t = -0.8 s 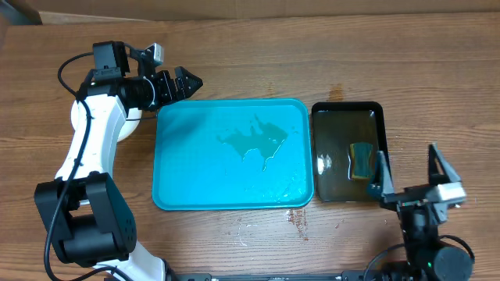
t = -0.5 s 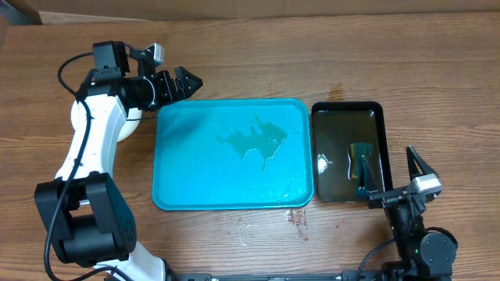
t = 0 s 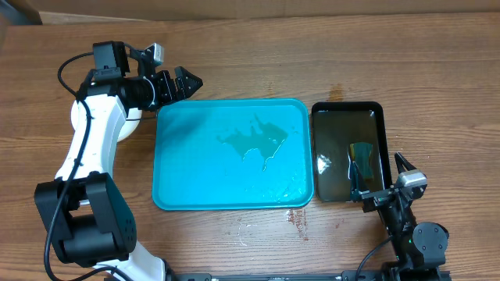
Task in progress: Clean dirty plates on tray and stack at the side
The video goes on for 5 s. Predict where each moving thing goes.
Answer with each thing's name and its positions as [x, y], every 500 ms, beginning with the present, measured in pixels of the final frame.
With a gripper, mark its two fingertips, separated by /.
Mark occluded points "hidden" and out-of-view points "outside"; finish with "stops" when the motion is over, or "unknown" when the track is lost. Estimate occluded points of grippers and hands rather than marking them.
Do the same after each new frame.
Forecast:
robot's left gripper: [176, 93]/[201, 82] [176, 93]/[201, 82] [176, 93]/[201, 82] [131, 65]/[170, 59] [106, 128]/[154, 121] [114, 148]/[158, 142] [90, 158]/[138, 150] [123, 162]/[164, 155] [133, 168]/[172, 162] stops

